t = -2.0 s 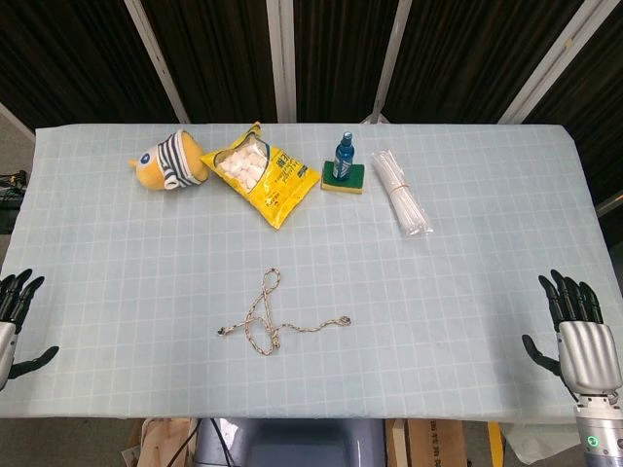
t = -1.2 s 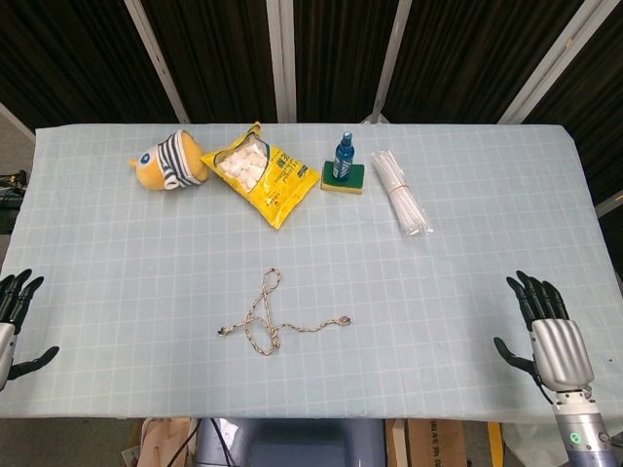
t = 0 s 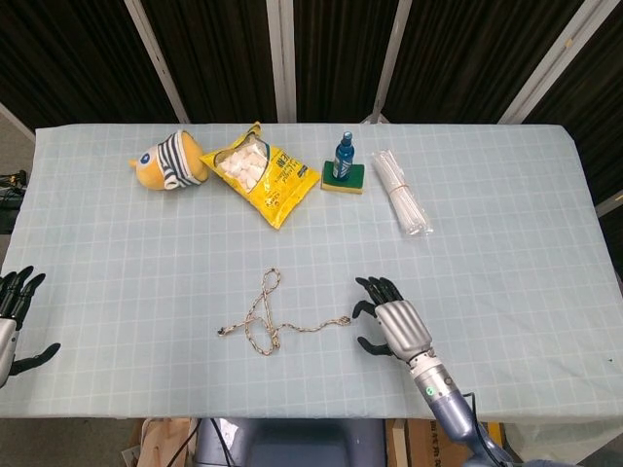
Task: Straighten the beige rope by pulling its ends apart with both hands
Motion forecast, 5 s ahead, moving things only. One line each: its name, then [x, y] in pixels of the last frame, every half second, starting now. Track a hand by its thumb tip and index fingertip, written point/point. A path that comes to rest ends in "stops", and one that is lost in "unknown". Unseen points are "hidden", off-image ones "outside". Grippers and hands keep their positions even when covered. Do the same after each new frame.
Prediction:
beige braided rope: [274, 318] [274, 318] [274, 318] [274, 318] [275, 318] [278, 318] [285, 316] [292, 314] [297, 312] stops
left robot hand: [59, 344]/[45, 275] [60, 343]/[45, 273] [61, 341]/[45, 271] [60, 340]/[43, 270] [61, 340]/[43, 270] [63, 340]/[46, 270] [82, 337]/[72, 269] [132, 325]/[135, 271] [186, 325]/[193, 291] [220, 336]/[224, 314] [229, 335]/[232, 323]
right robot hand: [358, 339]/[353, 317] [344, 333]/[342, 317] [333, 329]/[332, 316] [330, 326]/[330, 319] [331, 326]/[330, 320] [339, 325]/[339, 319] [359, 319]/[359, 313] [378, 315]/[378, 309] [388, 311]/[389, 305] [392, 310]/[393, 304] [394, 309]/[395, 303]

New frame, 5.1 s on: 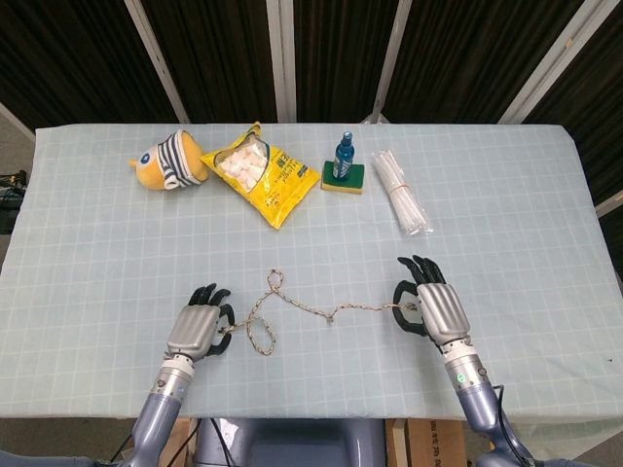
beige braided rope: [300, 311] [301, 311] [301, 310] [302, 301] [301, 297] [295, 304] [301, 307] [302, 308] [304, 310] [304, 314] [299, 317]
left robot hand: [229, 334]/[232, 324] [233, 331]/[234, 325] [224, 324]/[225, 318] [193, 305]/[194, 299] [132, 292]/[134, 286] [98, 303]/[100, 298] [101, 311]/[103, 305] [102, 313]/[104, 307] [102, 315]/[105, 309] [104, 317]/[106, 311] [107, 320]/[108, 314]
right robot hand: [394, 308]/[395, 303] [394, 309]/[395, 304] [399, 308]/[400, 302] [421, 301]/[422, 295] [465, 296]/[467, 290] [488, 305]/[490, 299] [493, 308]/[495, 303] [495, 309]/[497, 303] [498, 310]/[500, 304] [494, 315]/[496, 310] [491, 319]/[493, 311]

